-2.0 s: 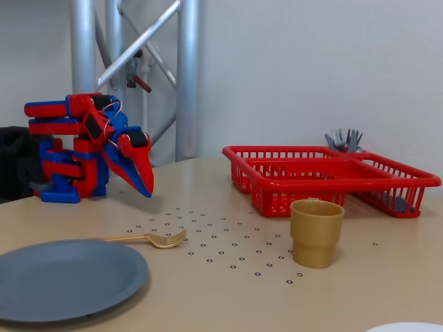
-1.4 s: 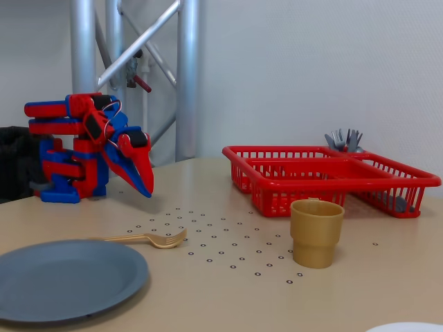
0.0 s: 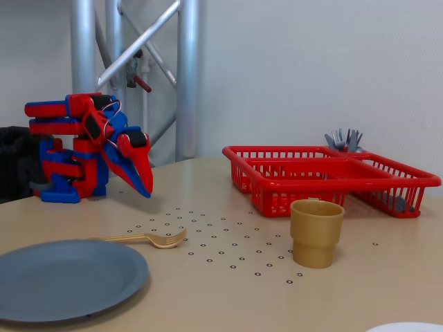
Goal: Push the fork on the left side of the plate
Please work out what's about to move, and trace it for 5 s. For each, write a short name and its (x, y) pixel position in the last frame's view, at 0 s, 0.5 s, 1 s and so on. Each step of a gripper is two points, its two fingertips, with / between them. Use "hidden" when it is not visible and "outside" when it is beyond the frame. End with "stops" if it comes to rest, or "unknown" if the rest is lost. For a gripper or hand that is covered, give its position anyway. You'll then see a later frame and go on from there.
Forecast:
gold plastic fork: (137, 239) (137, 239) (137, 239) (137, 239) (137, 239) (137, 239) (136, 241) (135, 244) (134, 246) (132, 250) (134, 250)
gripper: (153, 201)/(153, 201) (156, 198)/(156, 198) (176, 173)/(176, 173) (162, 193)/(162, 193) (157, 221)/(157, 221) (171, 230)/(171, 230) (176, 236)/(176, 236) (185, 240)/(185, 240) (180, 244)/(180, 244) (178, 247)/(177, 247) (189, 245)/(189, 245)

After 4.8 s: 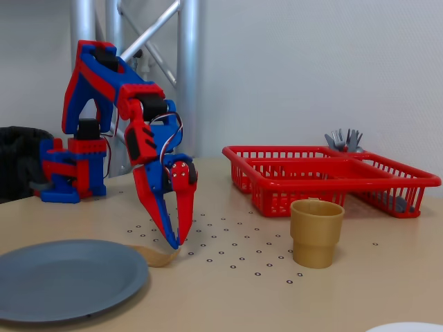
gripper: (177, 248)/(177, 248) (196, 243)/(196, 243) (189, 243)/(189, 243) (176, 254)/(176, 254) (160, 263)/(160, 263) (185, 229)/(185, 229) (197, 231)/(197, 231) (190, 201)/(190, 201) (173, 181)/(173, 181) (164, 192)/(164, 192) (158, 195)/(158, 195)

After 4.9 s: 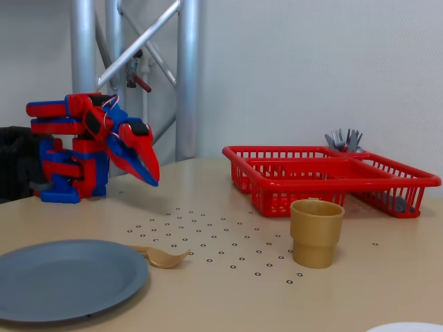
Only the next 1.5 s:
gripper: (161, 191)/(161, 191) (149, 202)/(149, 202) stops

